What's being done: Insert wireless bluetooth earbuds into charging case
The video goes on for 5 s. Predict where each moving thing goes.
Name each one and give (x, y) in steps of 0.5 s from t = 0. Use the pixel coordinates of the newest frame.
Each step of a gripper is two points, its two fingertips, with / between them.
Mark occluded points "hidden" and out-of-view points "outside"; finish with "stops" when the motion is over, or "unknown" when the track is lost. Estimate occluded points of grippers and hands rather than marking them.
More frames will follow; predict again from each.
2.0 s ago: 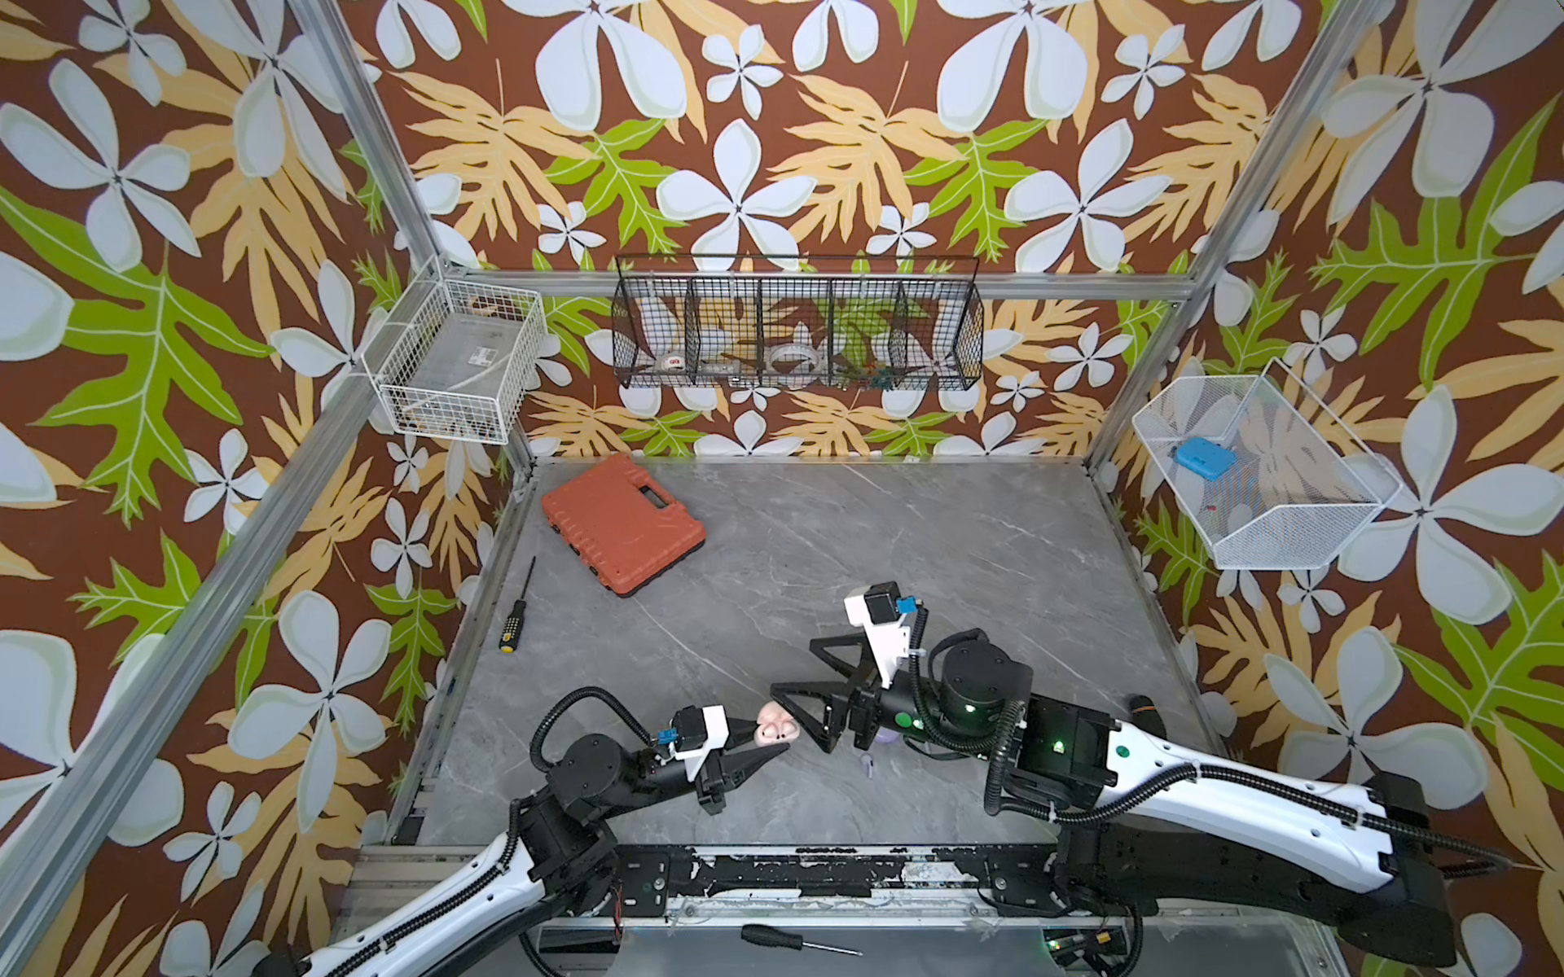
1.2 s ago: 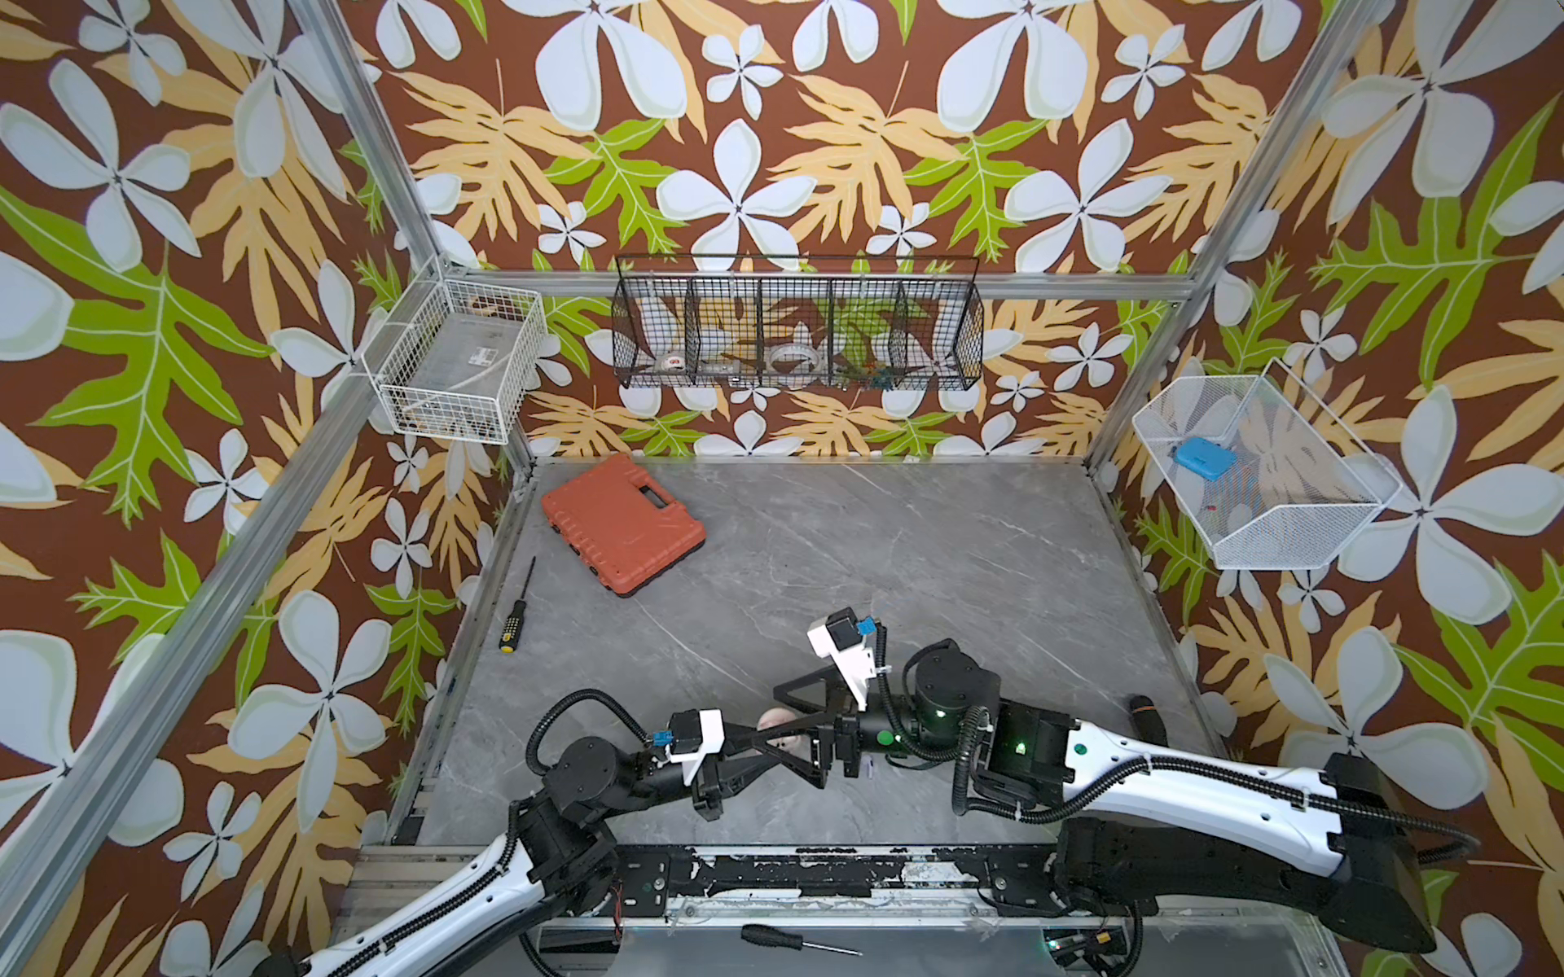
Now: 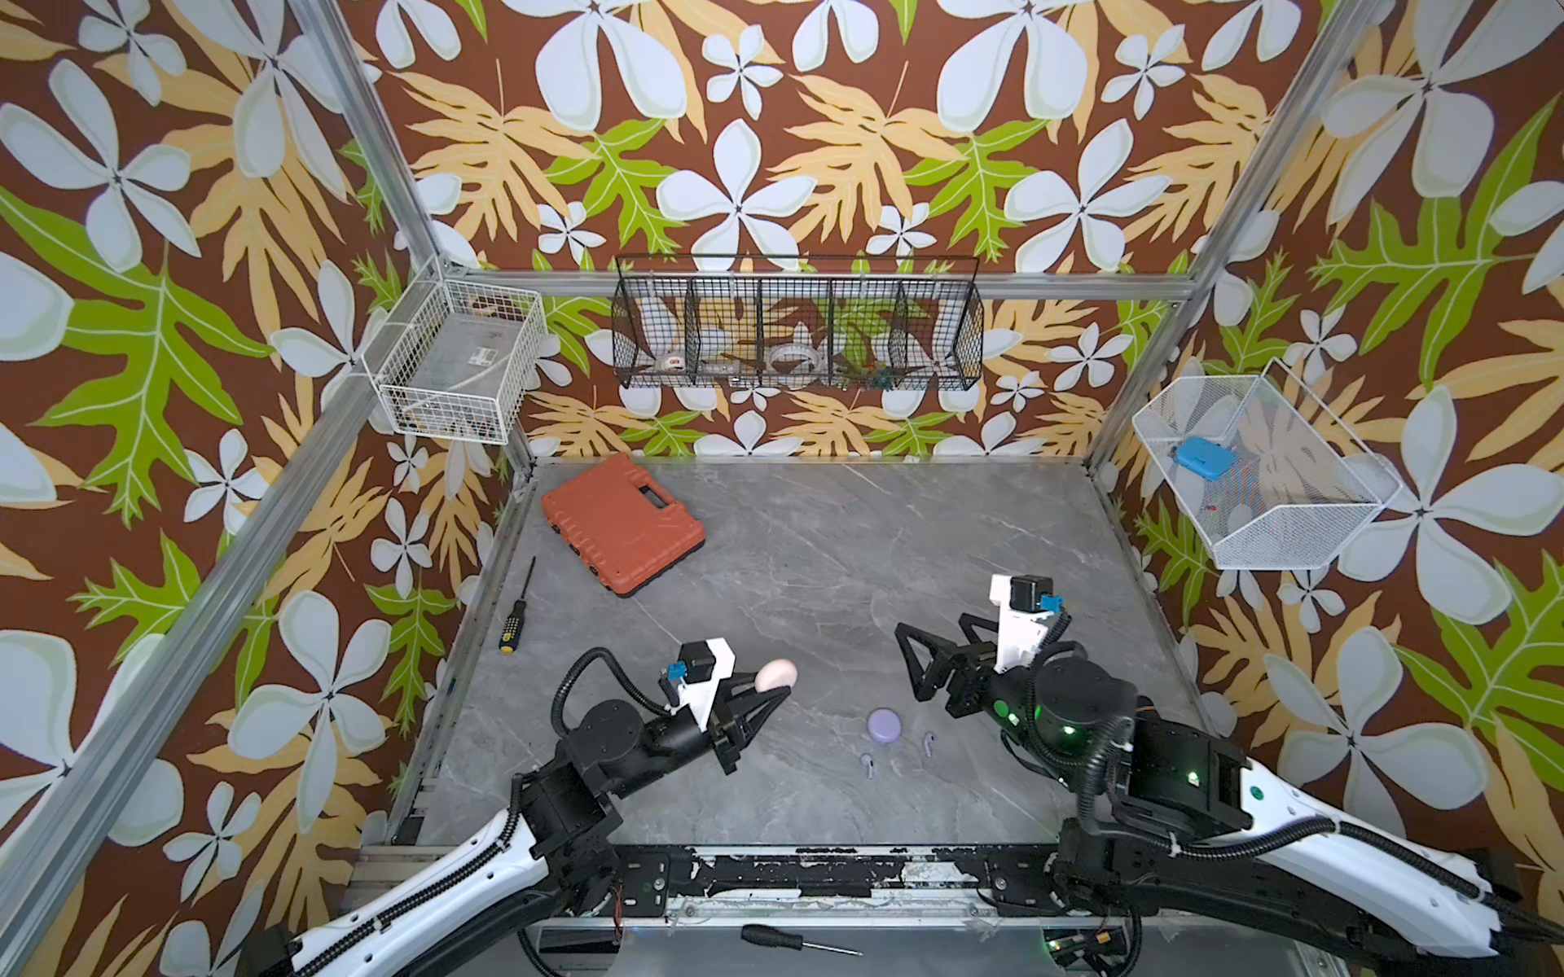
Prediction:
pink earbud charging case: (775, 677) (760, 650) (750, 647) (750, 650) hidden hidden hidden hidden hidden (750, 672) (750, 672)
robot's left gripper: (780, 676)/(788, 688) (762, 657)/(773, 660) (749, 656)/(760, 657) (752, 661)/(763, 660) (756, 675)/(767, 675) (756, 681)/(767, 680) (749, 686)/(768, 684) (742, 683)/(764, 681) (738, 682)/(761, 680) (734, 664)/(763, 662) (704, 641)/(763, 638)
robot's right gripper: (898, 627)/(957, 618) (905, 640)/(968, 639) (883, 659)/(941, 656) (884, 674)/(937, 672) (881, 682)/(932, 678) (877, 684)/(928, 681) (877, 683)/(926, 680) (878, 686)/(926, 683) (877, 687)/(925, 684) (879, 686)/(927, 682) (896, 695)/(952, 691)

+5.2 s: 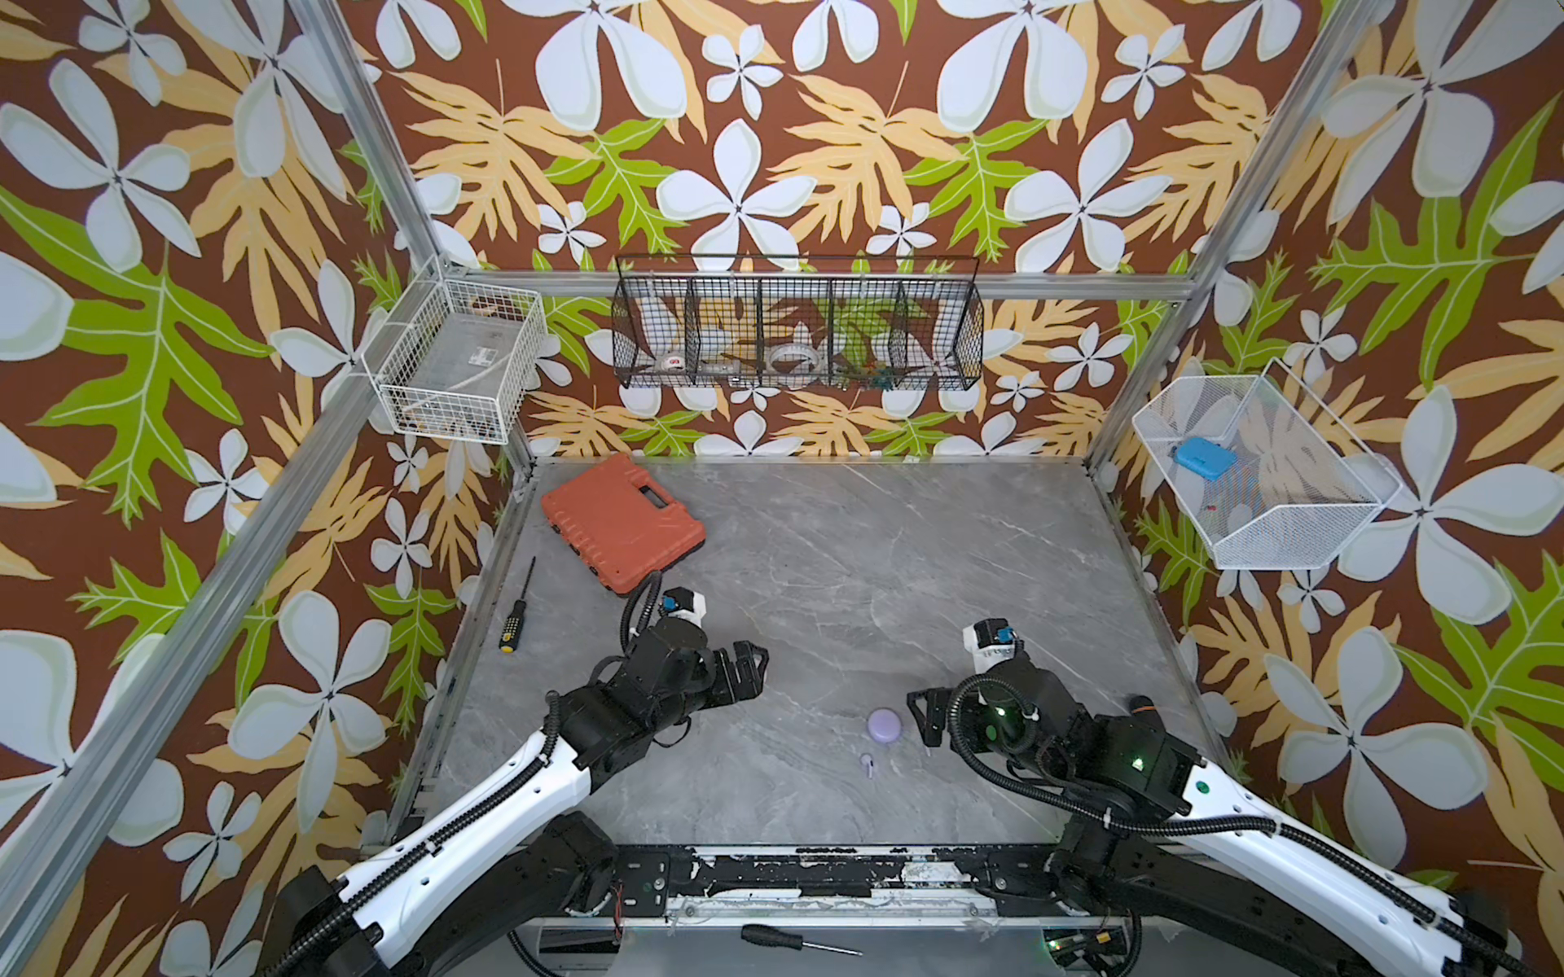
robot's left gripper: (710, 667)/(766, 656) (740, 704)/(795, 683) (754, 712)/(812, 689) (825, 717)/(890, 703) (845, 733)/(906, 724) (859, 730)/(911, 722) (865, 728)/(912, 722) (865, 728)/(905, 725) (865, 729)/(901, 727) (863, 727)/(894, 726) (822, 674)/(853, 686)
robot's right gripper: (909, 699)/(969, 695) (920, 709)/(984, 706) (920, 713)/(983, 709) (951, 690)/(1019, 689) (968, 687)/(1036, 688) stops

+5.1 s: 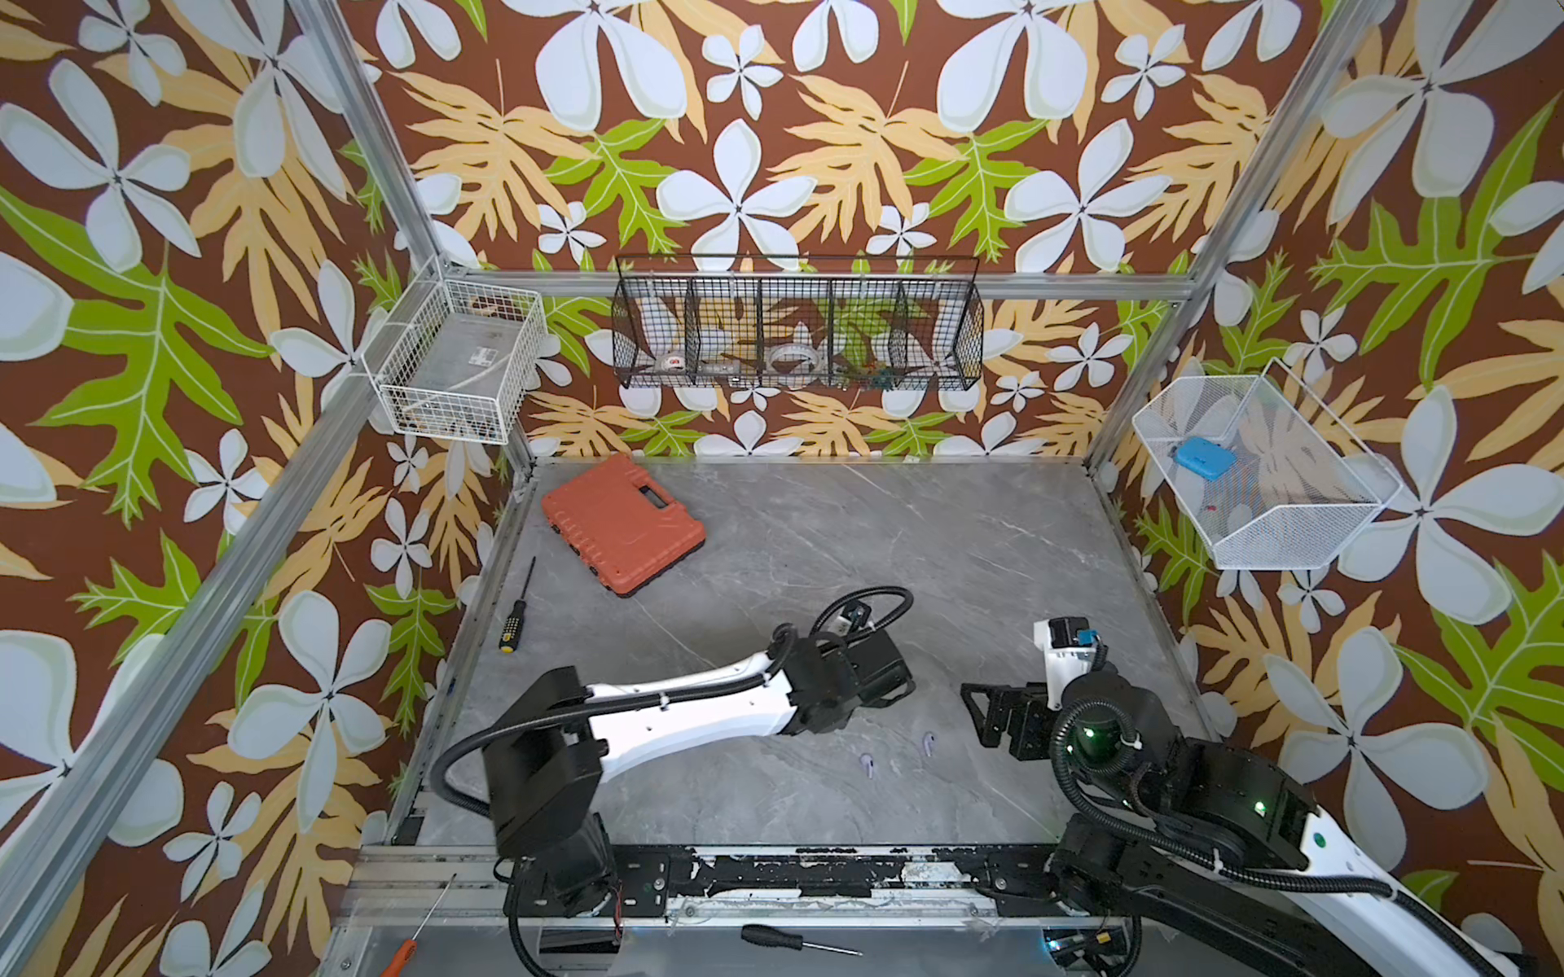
purple earbud charging case: hidden hidden hidden hidden hidden hidden hidden hidden (841, 713) (841, 741) (834, 756)
robot's left gripper: (803, 668)/(832, 685) (777, 674)/(802, 703) (775, 689)/(797, 720) (777, 700)/(797, 733) (780, 702)/(800, 736) (783, 703)/(802, 737) (786, 703)/(805, 737) (776, 679)/(816, 749) (787, 711)/(814, 792) (824, 767)/(830, 821) (837, 778)/(839, 819)
robot's right gripper: (960, 689)/(1022, 688) (880, 692)/(928, 676) (817, 695)/(850, 681) (792, 705)/(815, 694) (779, 725)/(796, 715) (777, 727)/(788, 721) (781, 727)/(789, 723) (801, 702)/(808, 698) (841, 723)/(844, 714) (844, 751)/(845, 740) (838, 766)/(838, 754)

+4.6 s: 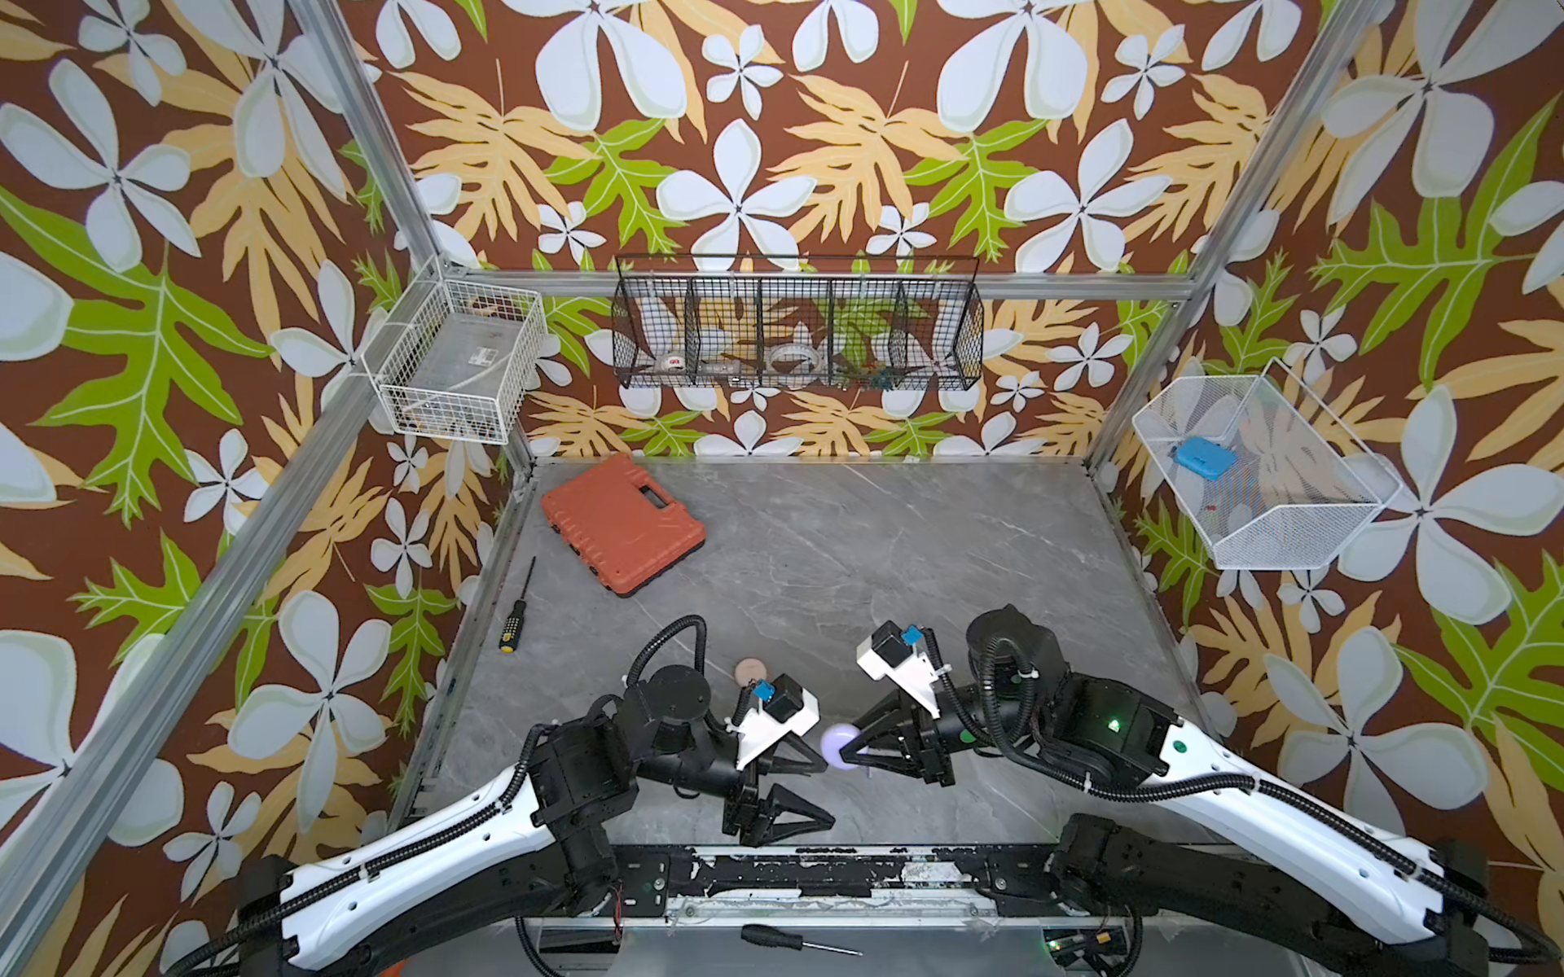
purple earbud charging case: (841, 745) (833, 757) (831, 765) (831, 768) (826, 765) (817, 752) (815, 734) (806, 733) (814, 738) stops
robot's left gripper: (827, 769)/(831, 822) (838, 779)/(840, 818) (841, 785)/(842, 807) (841, 791)/(842, 806) (841, 793)/(842, 807) (822, 753)/(826, 770) (820, 744)/(823, 760) (819, 732)/(824, 748) (826, 737)/(830, 752) (830, 747)/(833, 764) (831, 753)/(833, 770)
robot's right gripper: (842, 755)/(843, 744) (837, 767)/(837, 756) (835, 775)/(834, 763) (834, 778)/(834, 766) (836, 780)/(839, 742) (864, 772)/(871, 700) (862, 747)/(885, 683) (845, 747)/(872, 681) (825, 758)/(855, 689) (823, 751)/(858, 682) (830, 732)/(871, 666)

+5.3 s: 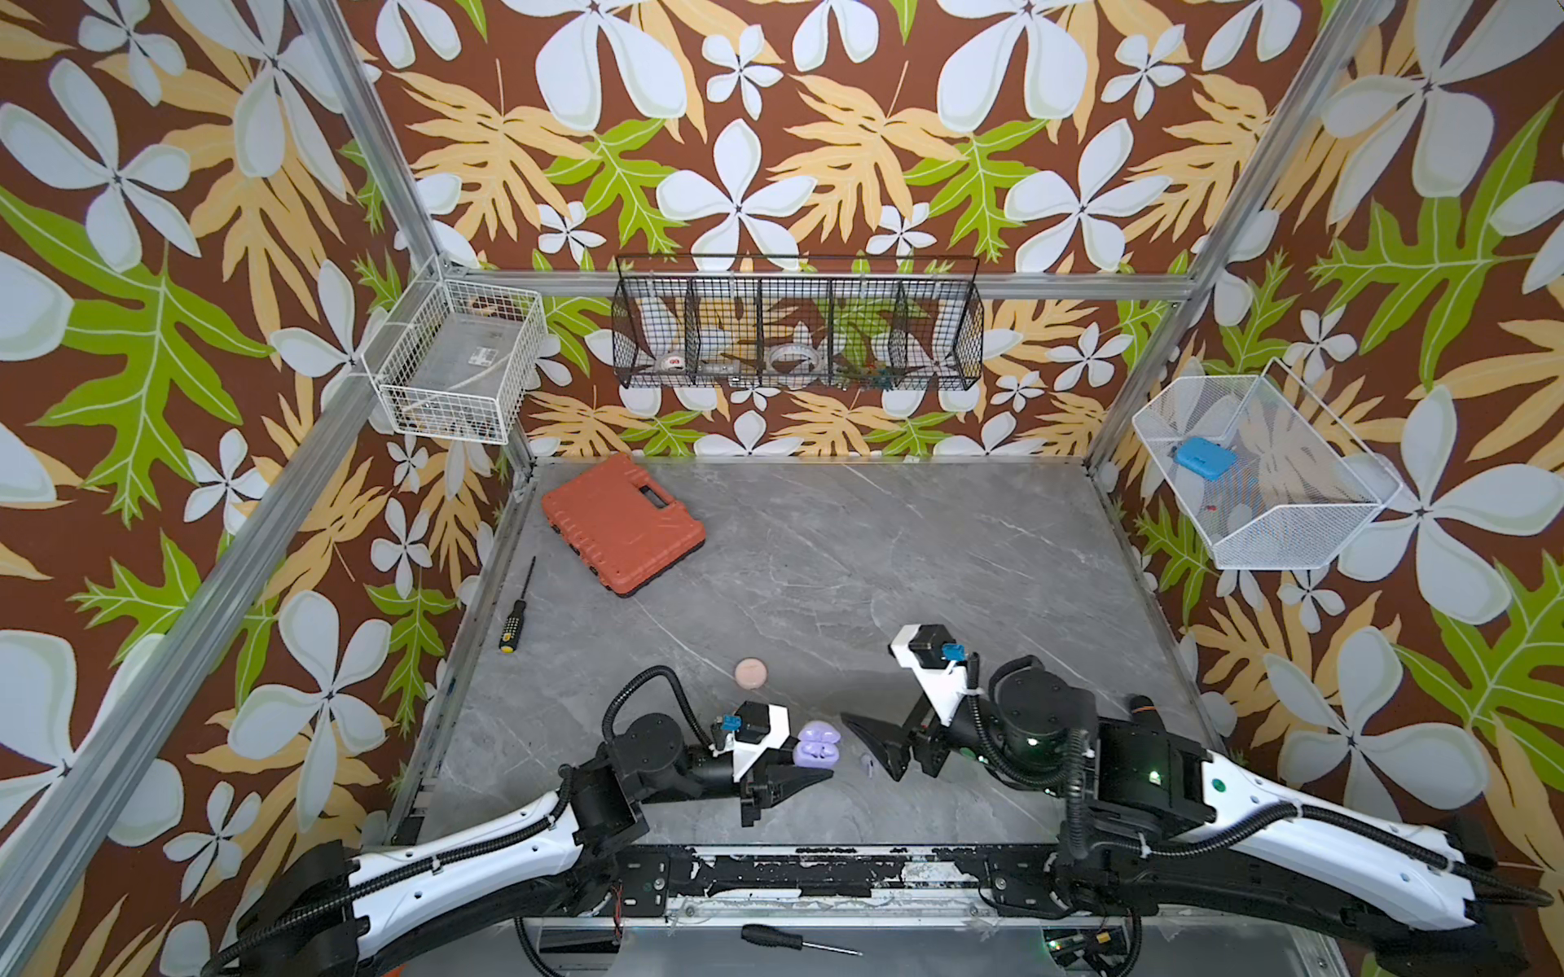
purple earbud charging case: (816, 745) (804, 725) (794, 721) (802, 728) stops
robot's left gripper: (828, 753)/(831, 771) (813, 721)/(818, 739) (803, 718)/(810, 734) (809, 725)/(814, 742) stops
robot's right gripper: (843, 715)/(887, 651) (908, 686)/(968, 665) (934, 725)/(978, 726) (931, 732)/(951, 732) (930, 732)/(943, 732) stops

